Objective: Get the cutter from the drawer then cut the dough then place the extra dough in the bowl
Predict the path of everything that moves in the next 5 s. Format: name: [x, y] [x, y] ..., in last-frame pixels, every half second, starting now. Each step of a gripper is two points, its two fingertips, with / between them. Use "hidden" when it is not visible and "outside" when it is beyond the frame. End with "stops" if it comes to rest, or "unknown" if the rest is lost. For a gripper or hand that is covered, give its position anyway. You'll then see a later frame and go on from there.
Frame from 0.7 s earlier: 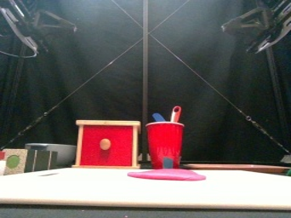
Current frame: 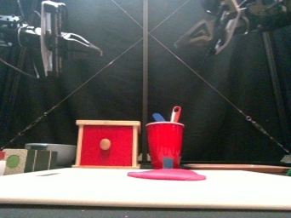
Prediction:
left gripper: [102, 52]/[100, 55] [100, 90]/[98, 93] [98, 118]/[96, 120] [99, 126]/[97, 129] [100, 128]/[97, 132] [104, 128]/[97, 136] [107, 128]/[97, 140] [109, 131]/[98, 145] [111, 139]/[99, 151] [112, 142]/[101, 152] [114, 144]/[104, 153]
right gripper: [175, 45]/[177, 47] [142, 85]/[144, 87] [117, 114]/[120, 116] [109, 120]/[112, 122] [106, 120]/[110, 122] stops

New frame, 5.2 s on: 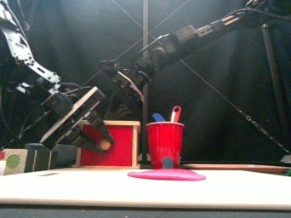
red wooden drawer with knob: [107, 146] [106, 146] [104, 146] [103, 145] [101, 145] [99, 145] [97, 144] [96, 144] [95, 144] [95, 142] [93, 143]
left gripper: [114, 144]/[104, 153] [112, 144]/[103, 153] [111, 143]/[101, 153] [110, 143]/[99, 152] [109, 142]/[98, 152] [107, 142]/[96, 153] [105, 142]/[94, 153] [105, 142]/[93, 153] [106, 137]/[91, 152] [104, 132]/[89, 148] [100, 131]/[85, 149]

